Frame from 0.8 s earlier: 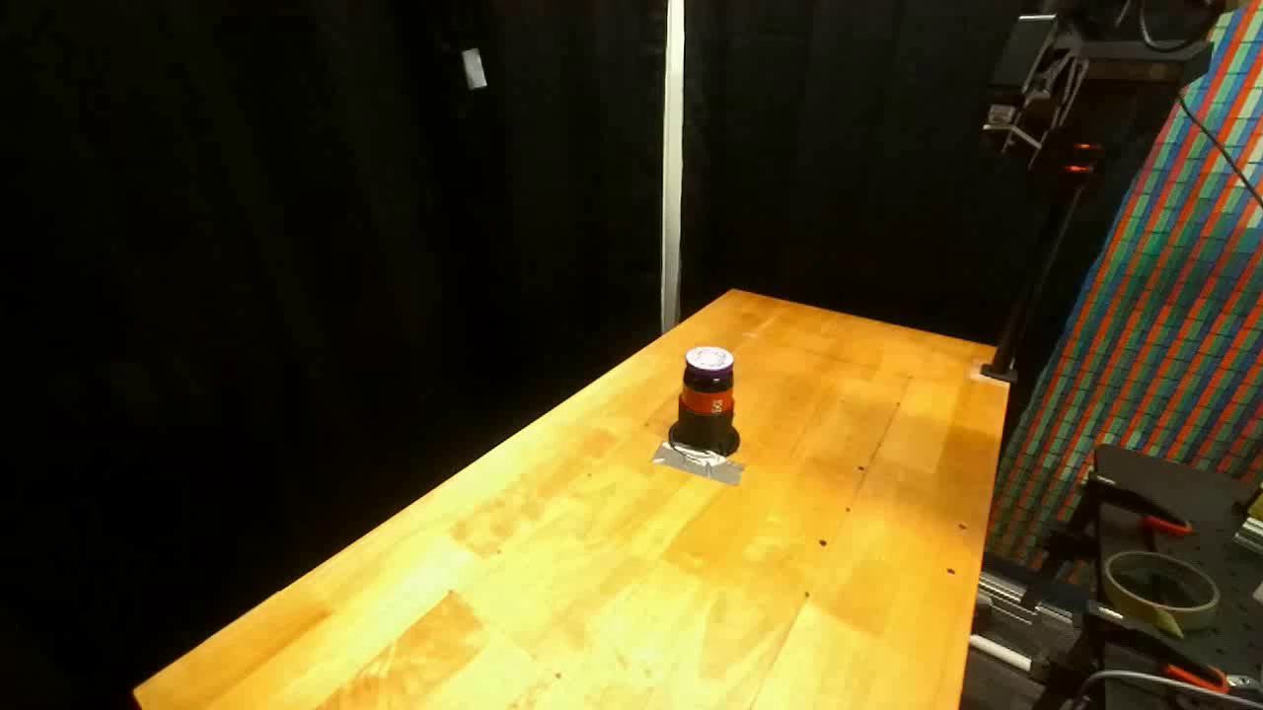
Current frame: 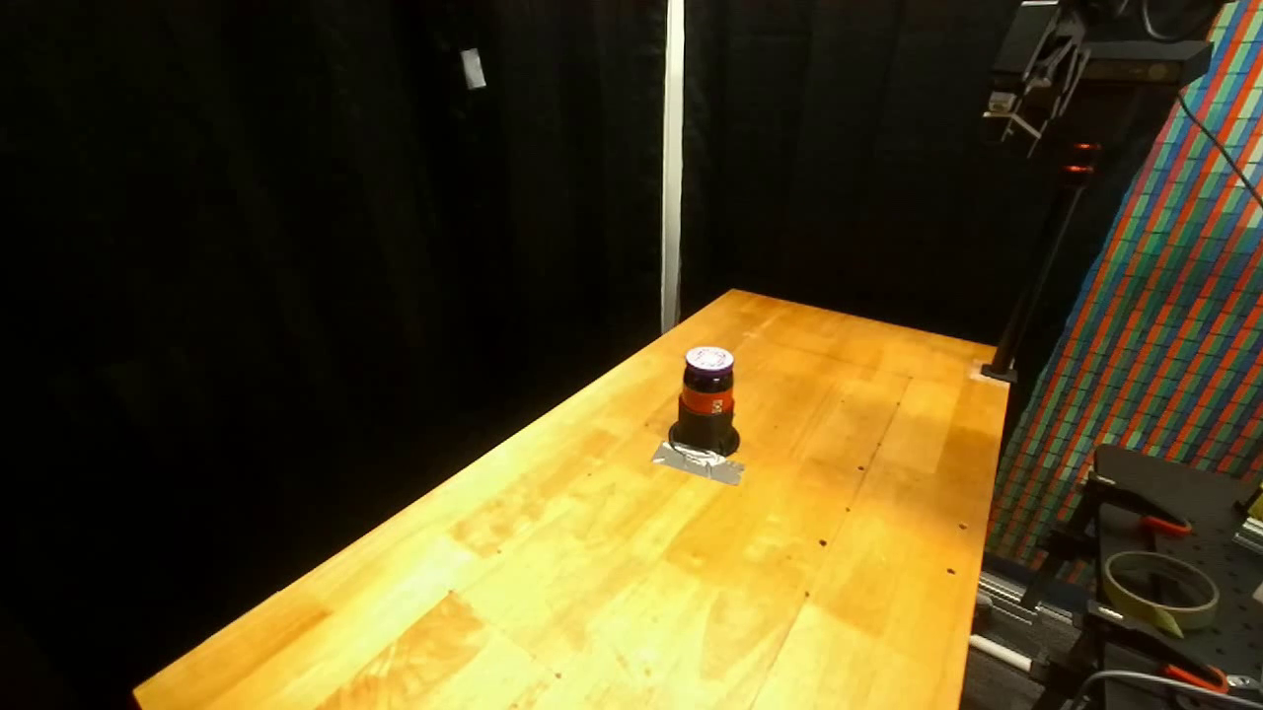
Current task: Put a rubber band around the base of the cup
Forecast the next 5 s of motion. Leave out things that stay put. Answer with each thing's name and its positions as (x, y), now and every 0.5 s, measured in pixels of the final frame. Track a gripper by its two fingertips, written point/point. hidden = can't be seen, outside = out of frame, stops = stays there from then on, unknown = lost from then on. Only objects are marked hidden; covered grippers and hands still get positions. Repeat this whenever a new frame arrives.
rubber band: (1018, 126) (956, 156) (871, 191) (749, 242) (717, 287) (687, 331) (690, 353) (699, 363) (708, 370) (717, 377) (724, 383)
gripper: (1014, 155)/(987, 143) (997, 156)/(962, 163) (888, 188)/(854, 218) (756, 247)/(720, 274) (707, 294)/(670, 317) (707, 327)/(671, 350) (711, 347)/(676, 372) (721, 360)/(685, 383) (733, 361)/(696, 381) (750, 378)/(714, 398) (756, 381)/(720, 401)

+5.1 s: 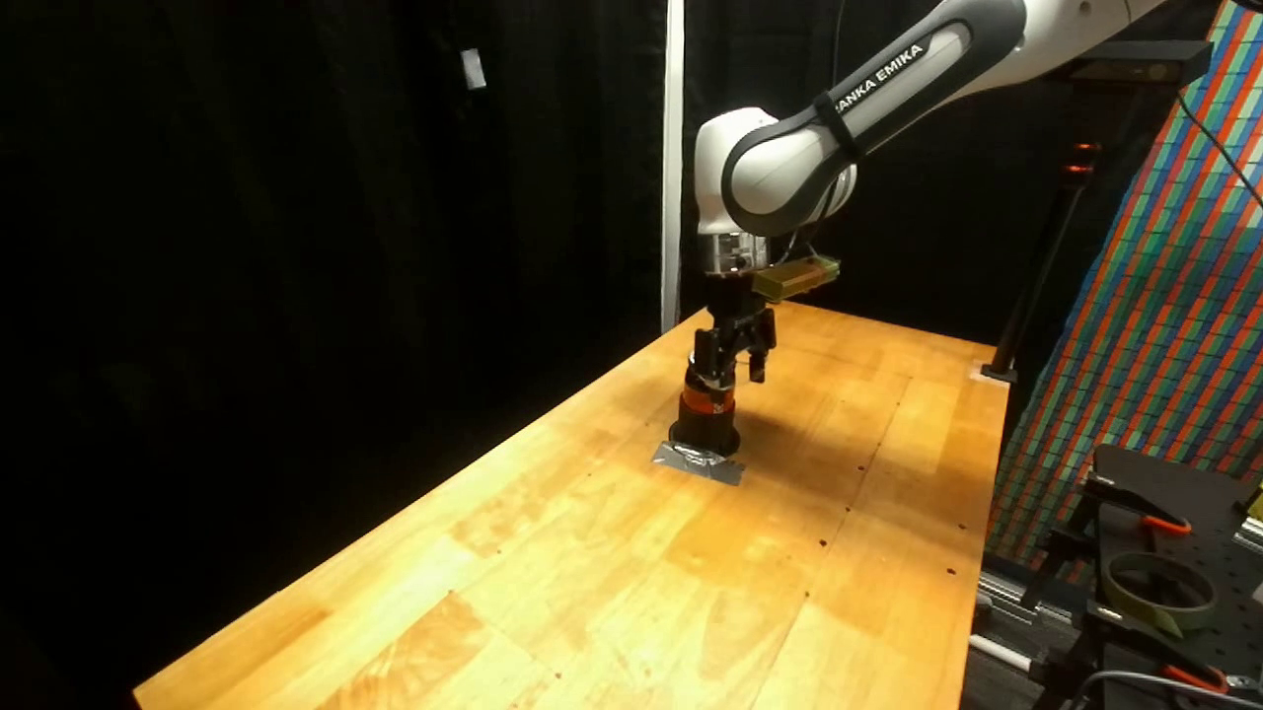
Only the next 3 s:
gripper: (757, 381)/(721, 402) (756, 395)/(731, 410) (748, 397)/(744, 399) (739, 380)/(736, 381) (745, 377)/(742, 378) (756, 365)/(754, 366) (754, 358)/(752, 359)

